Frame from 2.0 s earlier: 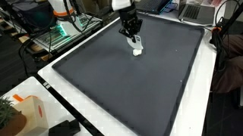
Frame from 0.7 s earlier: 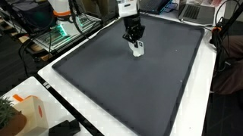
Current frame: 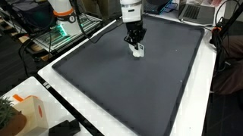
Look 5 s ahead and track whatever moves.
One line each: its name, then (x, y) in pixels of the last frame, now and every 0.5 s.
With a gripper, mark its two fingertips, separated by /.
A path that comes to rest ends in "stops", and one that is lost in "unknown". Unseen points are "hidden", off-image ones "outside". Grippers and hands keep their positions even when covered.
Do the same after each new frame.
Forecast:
white plastic dough scraper: (137, 49) (137, 51) (138, 51) (138, 49) (139, 47) (140, 41) (142, 35) (142, 27) (139, 18) (136, 9) hidden
gripper: (137, 50)/(137, 49) (136, 51)/(137, 51) (137, 51)/(138, 50) (138, 51)/(138, 51) (138, 47)/(138, 47) (138, 36)/(138, 36) (138, 43)/(139, 42) (145, 21)/(145, 21) (140, 4)/(140, 3) (137, 4)/(138, 3) (130, 5)/(131, 5)

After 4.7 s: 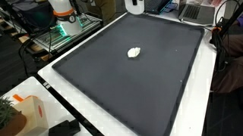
gripper: (135, 6)/(136, 5) (126, 8)/(126, 8) (120, 6)/(129, 2) (109, 11)/(125, 6) (108, 10)/(125, 5) (121, 21)/(136, 13) (119, 31)/(133, 23) (114, 32)/(129, 24) (113, 32)/(129, 25) (117, 30)/(132, 23) (118, 34)/(133, 28)

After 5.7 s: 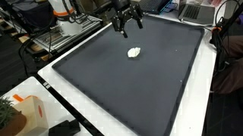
gripper: (127, 38)/(141, 29) (130, 49)/(142, 41) (132, 51)/(145, 43) (135, 52)/(148, 43) (136, 52)/(148, 44) (131, 50)/(143, 42) (132, 49)/(144, 42) (131, 48)/(143, 41) (135, 46)/(148, 39) (133, 45)/(146, 37) (131, 39)/(146, 33)

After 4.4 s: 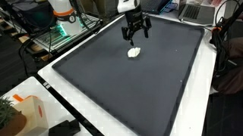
gripper: (133, 46)/(146, 38) (130, 40)/(146, 34) (132, 41)/(147, 34) (133, 43)/(149, 36) (129, 54)/(144, 47) (128, 55)/(144, 51) (125, 56)/(141, 54) (122, 55)/(138, 54) (123, 54)/(139, 53) (121, 50)/(136, 48) (122, 36)/(136, 31)

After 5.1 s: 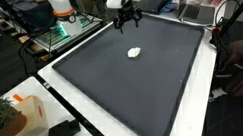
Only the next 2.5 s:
gripper: (123, 34)/(136, 28) (124, 31)/(137, 25) (128, 35)/(142, 29) (127, 28)/(142, 22) stops

